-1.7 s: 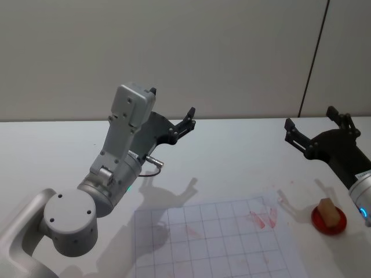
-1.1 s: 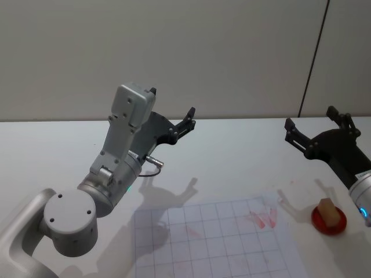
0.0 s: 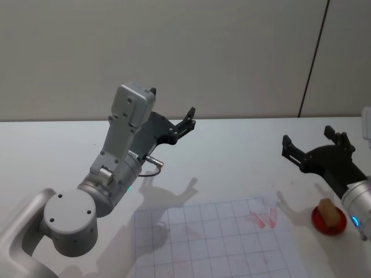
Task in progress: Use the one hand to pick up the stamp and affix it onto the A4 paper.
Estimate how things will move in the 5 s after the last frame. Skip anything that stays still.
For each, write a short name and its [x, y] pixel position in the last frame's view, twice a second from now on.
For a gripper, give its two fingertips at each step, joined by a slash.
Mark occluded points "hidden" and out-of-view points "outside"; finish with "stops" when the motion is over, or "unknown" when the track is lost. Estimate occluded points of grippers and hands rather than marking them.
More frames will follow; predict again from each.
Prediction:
wooden stamp: [329, 213] [329, 213] [329, 213] [329, 213] [329, 213] [329, 214] [329, 215] [324, 193] [296, 181] [278, 190] [262, 204]
robot's right gripper: [285, 139]/[324, 130] [297, 165]/[338, 158] [306, 189]/[346, 183] [310, 206]/[348, 200] [320, 209]/[341, 205] [325, 211]/[333, 209] [325, 214]/[333, 212] [322, 192]/[331, 190] [294, 175]/[302, 172] [265, 191]/[273, 188] [250, 203]/[257, 200]

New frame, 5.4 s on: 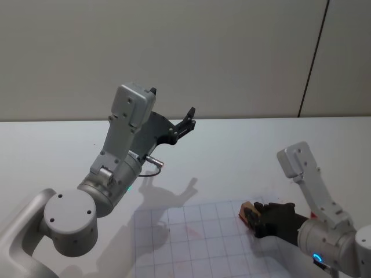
wooden stamp: [250, 215] [250, 216] [249, 218] [252, 205] [270, 190] [305, 199] [326, 202] [339, 203] [337, 205] [330, 210] [328, 213]
robot's right gripper: [247, 213]/[254, 209] [247, 217]/[253, 213] [247, 222]/[253, 217] [247, 212]/[254, 208] [262, 180]/[269, 176] [300, 192]/[308, 189] [329, 205]/[337, 203] [342, 202]/[351, 199] [333, 204]/[342, 201] [322, 207]/[334, 203] [316, 200]/[345, 190]

